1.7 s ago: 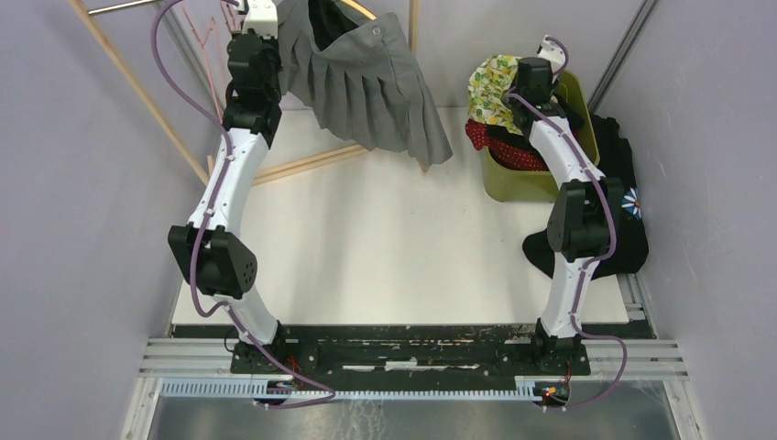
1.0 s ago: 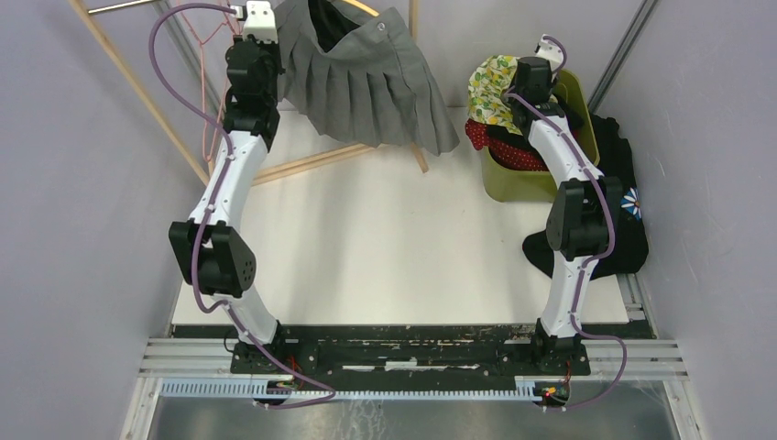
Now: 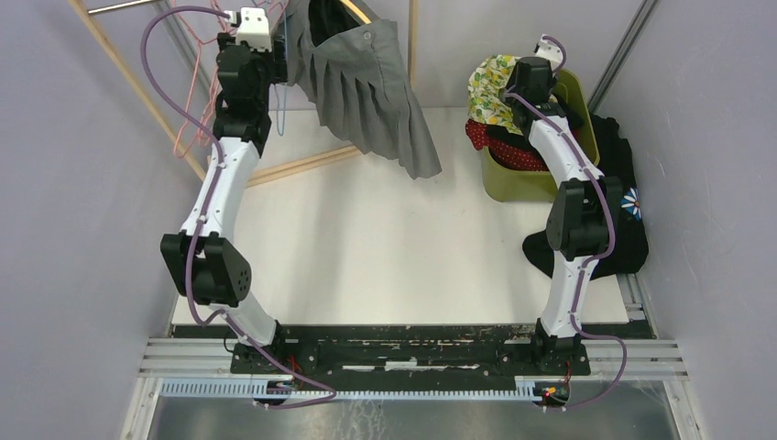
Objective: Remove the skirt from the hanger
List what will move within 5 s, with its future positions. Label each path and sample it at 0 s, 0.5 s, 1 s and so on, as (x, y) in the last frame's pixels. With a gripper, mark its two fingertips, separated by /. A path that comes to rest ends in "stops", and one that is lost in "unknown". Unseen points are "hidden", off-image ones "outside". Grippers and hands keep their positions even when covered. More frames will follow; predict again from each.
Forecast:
grey pleated skirt: (357, 80) (357, 82) (359, 82) (364, 80) (364, 80) (354, 79) (354, 75) (356, 75) (345, 77) (335, 81) (326, 81)
wooden hanger with metal hook: (336, 4) (336, 4) (337, 4) (340, 4) (340, 4) (336, 4) (336, 1) (337, 1) (332, 1) (325, 1) (311, 2)
robot's left gripper: (242, 51)/(274, 52) (224, 39)/(262, 39) (247, 29)/(279, 29) (318, 27)/(345, 30) (326, 21)/(353, 24) (341, 20)/(366, 21) (333, 5)/(361, 5) (333, 16)/(360, 17) (339, 9)/(342, 10) (332, 8)/(332, 8) (289, 1)/(290, 1)
robot's right gripper: (513, 91)/(531, 97) (511, 99)/(529, 106) (507, 94)/(528, 99) (469, 79)/(478, 78) (433, 88)/(449, 84) (390, 133)/(402, 129) (373, 143)/(385, 137) (385, 147)/(398, 140) (395, 150)/(408, 142) (400, 153)/(414, 144) (402, 154)/(416, 146)

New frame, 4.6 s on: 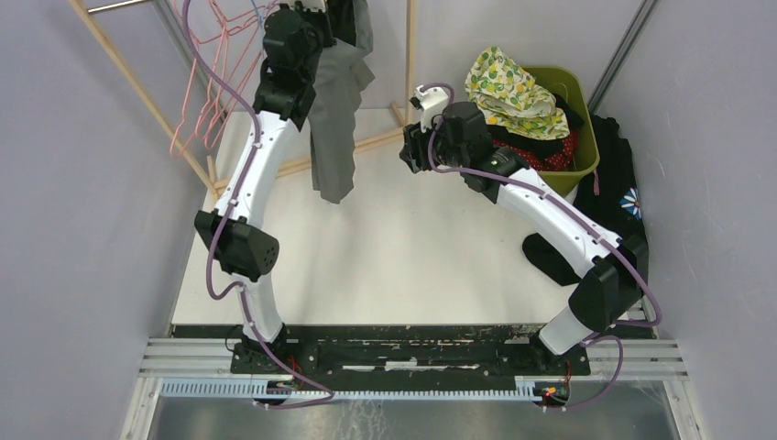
grey pleated skirt: (335, 83) (322, 80) (309, 78) (299, 76) stops
wooden hanger with metal hook: (321, 1) (307, 2) (293, 3) (284, 4) stops
robot's left gripper: (319, 5)/(320, 5) (278, 10)/(278, 10) (267, 23)/(288, 23) (279, 22)/(280, 22) (280, 20)/(281, 20) (281, 18)/(282, 18) (283, 11)/(284, 11) stops
robot's right gripper: (401, 154)/(415, 146) (402, 154)/(416, 146) (404, 157)/(417, 149) (407, 162)/(421, 153) (409, 164)/(423, 156) (410, 166)/(424, 157) (411, 168)/(425, 159) (413, 169)/(427, 161) (416, 170)/(429, 163) (427, 171)/(441, 165) (430, 175)/(444, 170)

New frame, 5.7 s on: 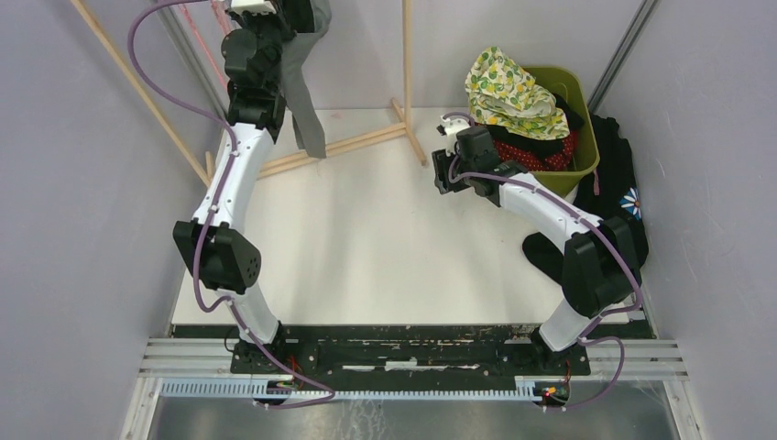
grey pleated skirt: (297, 55) (303, 56) (306, 73) (312, 126) (313, 159) (321, 181) (331, 187) (330, 203) (326, 200) (321, 196) (324, 193)
wooden hanger with metal hook: (274, 1) (282, 2) (282, 19) (304, 74) (307, 108) (317, 130) (328, 138) (326, 157) (326, 147) (327, 135) (332, 128)
robot's left gripper: outside outside (287, 15)/(288, 15) (309, 77)/(310, 78) (310, 114)/(311, 114) (320, 137)/(321, 137) (332, 141)/(333, 141) (329, 161)/(330, 162) (326, 169)/(327, 170) (322, 156)/(323, 157) (333, 133)/(334, 133)
robot's right gripper: (436, 182)/(450, 177) (437, 182)/(450, 178) (437, 182)/(451, 177) (436, 175)/(450, 170) (414, 110)/(427, 108) (368, 123)/(381, 121) (357, 126)/(368, 124) (374, 121)/(374, 121) (387, 109)/(387, 109) (381, 122)/(381, 122) (388, 116)/(388, 116)

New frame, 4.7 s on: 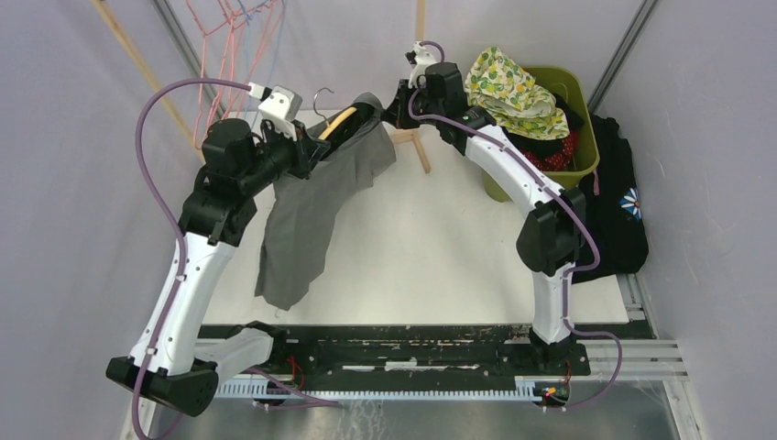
grey pleated skirt: (319, 194) (327, 191) (336, 183) (338, 189) (338, 198) (336, 210) (334, 210) (332, 204) (335, 199) (347, 192) (354, 187)
wooden hanger with metal hook: (328, 130) (335, 126) (345, 123) (346, 130) (347, 139) (346, 153) (347, 150) (348, 139) (353, 130) (365, 123) (369, 119)
robot's left gripper: (326, 141)/(327, 142) (335, 135)/(336, 135) (344, 131)/(345, 132) (348, 140)/(348, 140) (348, 144)/(349, 144) (344, 157)/(345, 157) (344, 175)/(345, 175) (341, 161)/(342, 162) (343, 147)/(344, 148) (350, 132)/(351, 132) (373, 115)/(374, 115)
robot's right gripper: (385, 116)/(385, 116) (390, 118)/(395, 117) (369, 124)/(380, 119) (374, 122)/(385, 116) (371, 126)/(381, 120) (383, 125)/(383, 125) (404, 112)/(404, 112) (401, 123)/(401, 123) (400, 113)/(400, 113) (392, 124)/(392, 124) (389, 139)/(389, 139)

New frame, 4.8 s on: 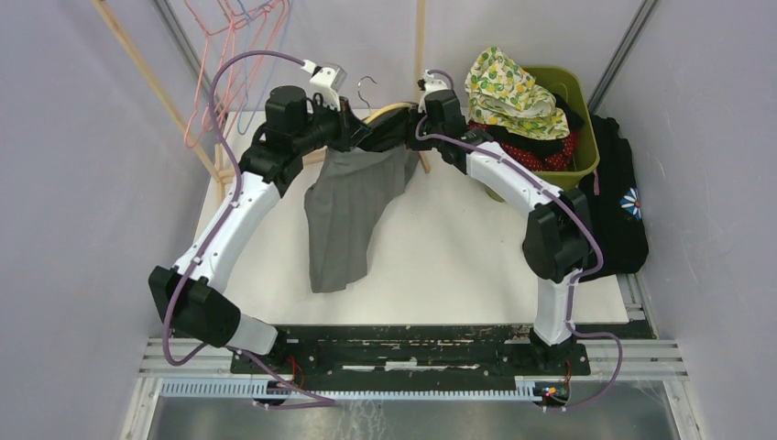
grey pleated skirt: (356, 188) (350, 185) (344, 183) (339, 195) (334, 196) (329, 195) (326, 195) (317, 186) (304, 166) (311, 174) (322, 191)
wooden hanger with metal hook: (373, 118) (361, 121) (349, 125) (348, 139) (350, 134) (348, 123) (343, 109) (328, 96) (304, 87) (315, 96) (330, 116)
robot's left gripper: (368, 126)/(369, 126) (374, 112)/(375, 112) (354, 128)/(355, 128) (346, 153)/(347, 154) (351, 160)/(352, 161) (344, 140)/(344, 140) (341, 112)/(342, 112) (319, 108)/(320, 109) (197, 102)/(199, 102) (324, 120)/(325, 121) (327, 126)/(328, 126)
robot's right gripper: (400, 139)/(400, 139) (382, 135)/(382, 135) (418, 117)/(418, 117) (423, 105)/(423, 105) (409, 112)/(409, 112) (397, 125)/(397, 125) (385, 148)/(385, 148) (387, 130)/(387, 130) (455, 149)/(455, 149) (413, 123)/(425, 120) (396, 114)/(409, 110)

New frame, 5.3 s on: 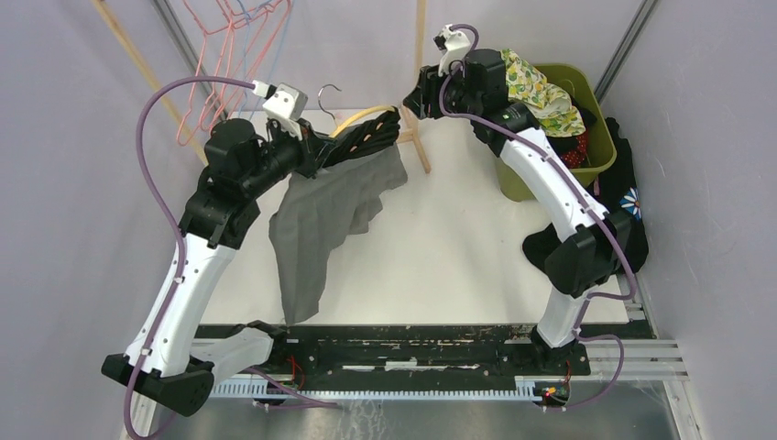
grey pleated skirt: (330, 203) (332, 202) (330, 202) (330, 202) (330, 202) (330, 201) (329, 201) (331, 202) (330, 205) (330, 205) (347, 169)
wooden hanger with metal hook: (341, 129) (342, 128) (340, 128) (340, 128) (340, 129) (339, 128) (339, 130) (341, 134) (342, 132) (344, 126) (354, 92)
robot's left gripper: (335, 138)/(336, 139) (336, 137)/(337, 137) (334, 138)/(335, 139) (333, 141)/(334, 142) (334, 140)/(334, 141) (334, 140)/(335, 141) (333, 140)/(334, 140) (335, 143)/(336, 143) (333, 150)/(334, 150) (341, 133)/(342, 134) (360, 109)/(361, 110)
robot's right gripper: (404, 102)/(416, 97) (395, 109)/(407, 104) (392, 115)/(403, 112) (387, 114)/(398, 111) (386, 113)/(397, 111) (385, 114)/(395, 111) (386, 112)/(386, 112) (411, 101)/(411, 101) (401, 126)/(401, 126) (373, 162)/(373, 162) (374, 163)/(374, 163)

